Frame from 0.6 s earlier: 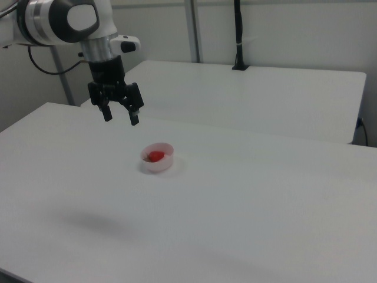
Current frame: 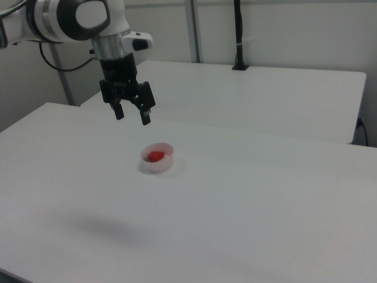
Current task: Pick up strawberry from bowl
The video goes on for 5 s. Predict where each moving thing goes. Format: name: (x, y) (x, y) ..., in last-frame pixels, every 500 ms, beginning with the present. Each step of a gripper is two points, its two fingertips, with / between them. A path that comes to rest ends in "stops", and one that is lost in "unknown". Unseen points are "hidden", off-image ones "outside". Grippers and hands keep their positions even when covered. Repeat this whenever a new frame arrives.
red strawberry: (155, 156) (155, 156) (155, 156) (155, 156) (156, 157) (156, 157) (159, 150) (171, 152) (191, 170) (210, 186) (217, 192)
gripper: (146, 123)/(122, 119) (155, 127)/(138, 120) (151, 137)/(143, 125) (153, 149)/(151, 136) (152, 156)/(150, 144) (154, 164)/(153, 153) (158, 162)/(157, 155) (157, 150)/(153, 144) (203, 168)/(194, 163) (217, 189)/(206, 184) (221, 181)/(201, 174)

